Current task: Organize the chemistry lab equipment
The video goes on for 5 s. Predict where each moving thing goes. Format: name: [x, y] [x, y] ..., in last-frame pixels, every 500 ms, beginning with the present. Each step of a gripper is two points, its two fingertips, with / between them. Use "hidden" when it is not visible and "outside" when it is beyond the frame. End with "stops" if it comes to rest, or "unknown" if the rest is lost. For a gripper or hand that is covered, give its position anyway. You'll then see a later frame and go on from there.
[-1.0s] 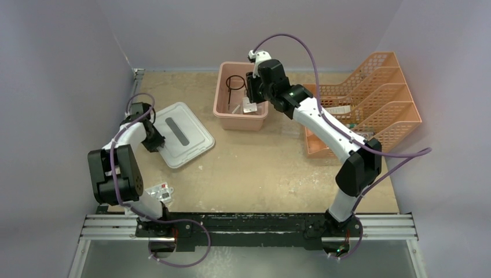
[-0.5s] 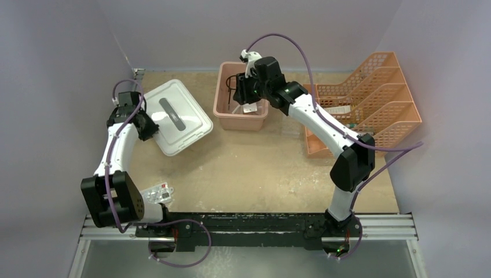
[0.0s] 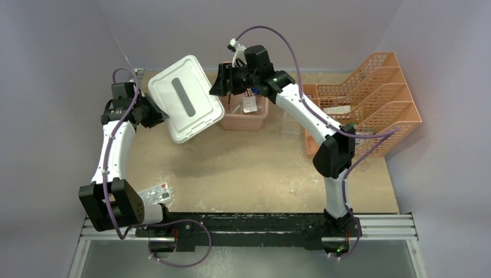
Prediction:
white lid with grey handle: [186, 98] [195, 96] [210, 94] [233, 81] [238, 79] [239, 82] [240, 86] stops
robot's left gripper: [165, 118]/[168, 116] [174, 115]/[177, 113] [173, 107]/[181, 101] [182, 86]/[188, 78] [197, 92]/[204, 83] [205, 94]/[211, 85] [210, 95]/[215, 87] [212, 93]/[217, 85] [208, 93]/[216, 85] [208, 95]/[216, 89] [211, 97]/[219, 90]
robot's right gripper: [211, 92]/[223, 89] [212, 88]/[217, 89] [221, 81]/[222, 82] [249, 68]/[250, 70] [255, 71]/[255, 73] [257, 77]/[258, 79] [261, 80]/[262, 85] [271, 76]/[277, 83] [267, 81]/[277, 87] [264, 89]/[272, 92] [266, 91]/[272, 94]

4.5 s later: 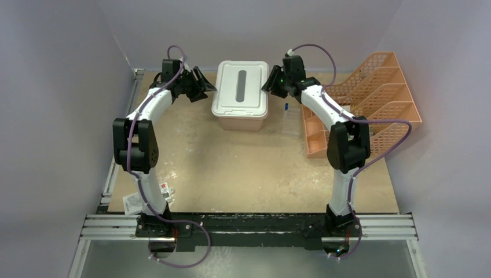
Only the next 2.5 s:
robot's left gripper: [208, 95]/[216, 89] [211, 97]/[219, 90] [211, 96]/[218, 92] [206, 95]/[215, 89] [185, 88]/[199, 81] [158, 108]/[175, 99]
robot's right gripper: [264, 89]/[272, 92] [266, 91]/[272, 94] [264, 92]/[268, 94] [263, 89]/[267, 90] [274, 77]/[289, 80] [320, 101]/[347, 106]

